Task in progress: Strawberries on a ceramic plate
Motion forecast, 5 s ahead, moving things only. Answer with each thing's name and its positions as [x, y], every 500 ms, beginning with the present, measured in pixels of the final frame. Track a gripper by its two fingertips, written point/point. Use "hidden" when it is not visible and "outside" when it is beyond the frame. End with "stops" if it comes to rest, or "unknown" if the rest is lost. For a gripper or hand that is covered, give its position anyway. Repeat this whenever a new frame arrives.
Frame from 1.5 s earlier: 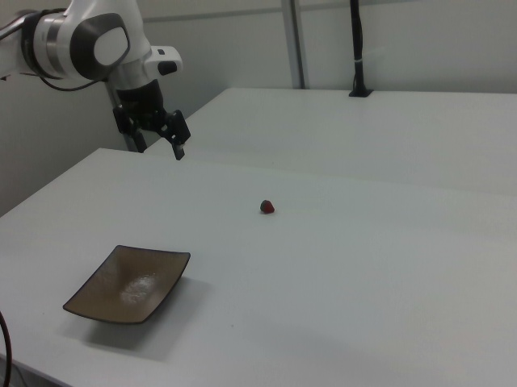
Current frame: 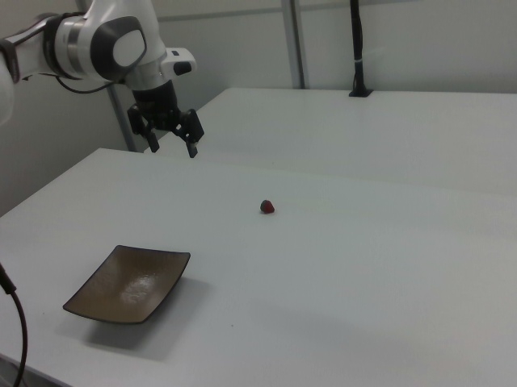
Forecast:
red strawberry: [267, 207] [267, 207] [267, 207] [267, 207] [267, 207] [267, 207] [267, 207] [264, 203] [256, 192] [247, 181] [204, 188]
gripper: [193, 155]/[158, 151] [211, 143]/[176, 142] [232, 151]/[198, 150] [256, 163]/[224, 161] [272, 182]/[242, 180] [279, 195]/[250, 192] [281, 205]/[256, 204] [276, 209]/[264, 208] [276, 203]/[264, 203] [262, 186]/[250, 186] [218, 190]/[204, 189]

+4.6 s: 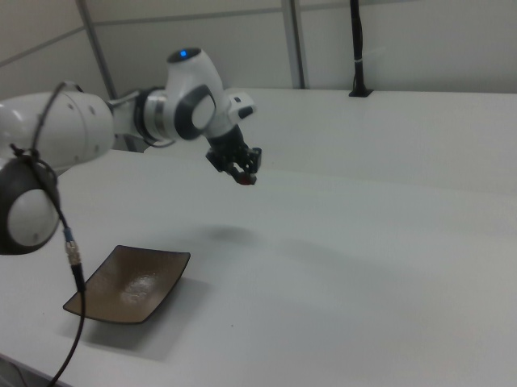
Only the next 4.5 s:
red strawberry: [246, 179] [194, 190] [167, 220] [145, 253] [134, 276] [137, 282] [140, 287] [141, 291] stops
gripper: [255, 183]/[242, 182] [206, 194]/[191, 193] [150, 231]/[134, 230] [132, 268]/[116, 267] [145, 283]/[130, 282] [152, 284]/[125, 282] [156, 258]/[121, 254] [159, 191]/[123, 187] [164, 157]/[127, 152] [174, 154]/[138, 149]

